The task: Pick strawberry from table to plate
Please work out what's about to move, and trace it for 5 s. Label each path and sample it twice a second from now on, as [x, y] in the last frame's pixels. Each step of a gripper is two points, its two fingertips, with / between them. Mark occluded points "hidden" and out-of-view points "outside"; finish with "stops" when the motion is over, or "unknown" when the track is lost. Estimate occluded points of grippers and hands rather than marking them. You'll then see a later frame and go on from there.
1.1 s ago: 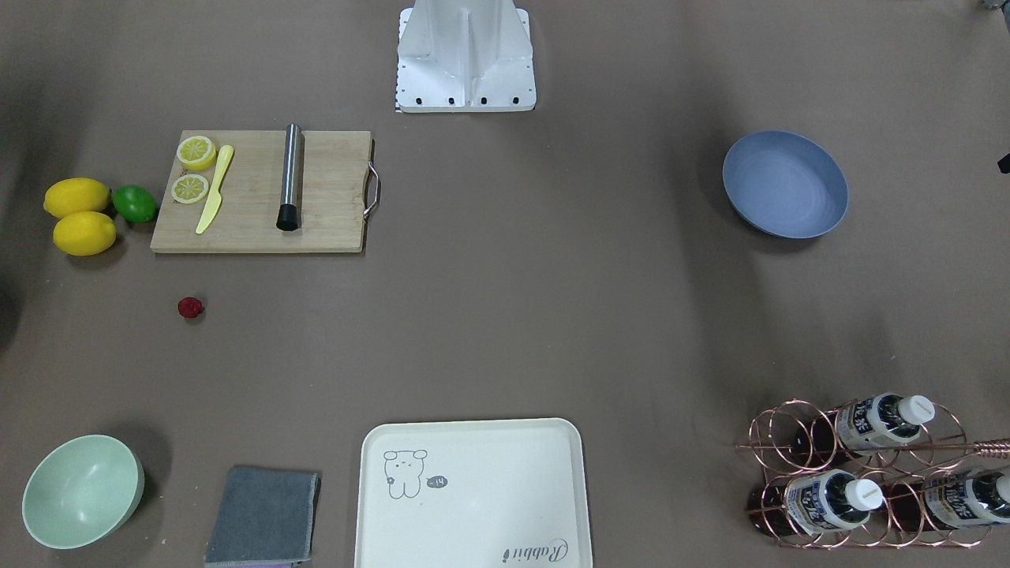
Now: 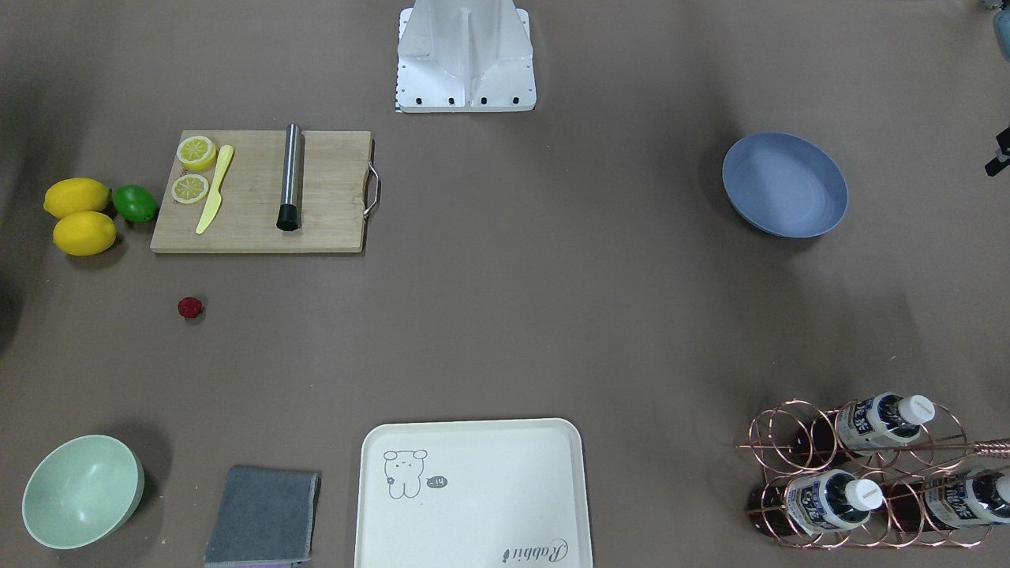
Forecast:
blue plate: [784, 185] [784, 185] [784, 185] [780, 183] [770, 181] [760, 178] [671, 199] [575, 220] [511, 233] [495, 231] [479, 230]
robot's left gripper: outside/[989, 173] [995, 190]/[945, 178] [901, 205]/[856, 195] [859, 209]/[825, 201] [839, 197]/[814, 188] [819, 189]/[817, 188] [761, 195]/[760, 195] [643, 227]/[642, 226] [561, 230]/[560, 230] [535, 220]/[533, 220] [548, 219]/[518, 215]
robot's right gripper: outside outside outside outside outside outside outside [31, 277]/outside [155, 293]/[92, 303] [202, 314]/[145, 325] [206, 317]/[179, 323]

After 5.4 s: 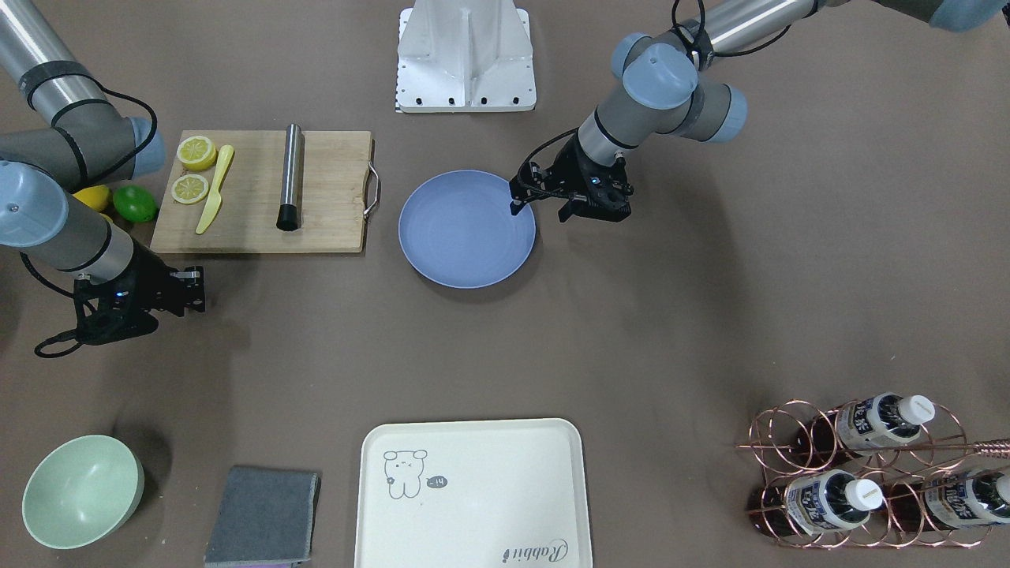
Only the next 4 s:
robot's left gripper: [559, 219]/[515, 212] [591, 221]/[547, 215] [699, 239]/[653, 229] [742, 248]/[696, 237] [744, 248]/[697, 236] [813, 252]/[764, 238] [925, 235]/[873, 218] [966, 221]/[913, 207] [992, 220]/[938, 208]
robot's right gripper: [205, 309]/[187, 313] [275, 305]/[257, 308] [415, 252]/[399, 254] [469, 218]/[454, 219] [478, 219]/[445, 220] [375, 227]/[319, 227] [133, 247]/[65, 255] outside outside

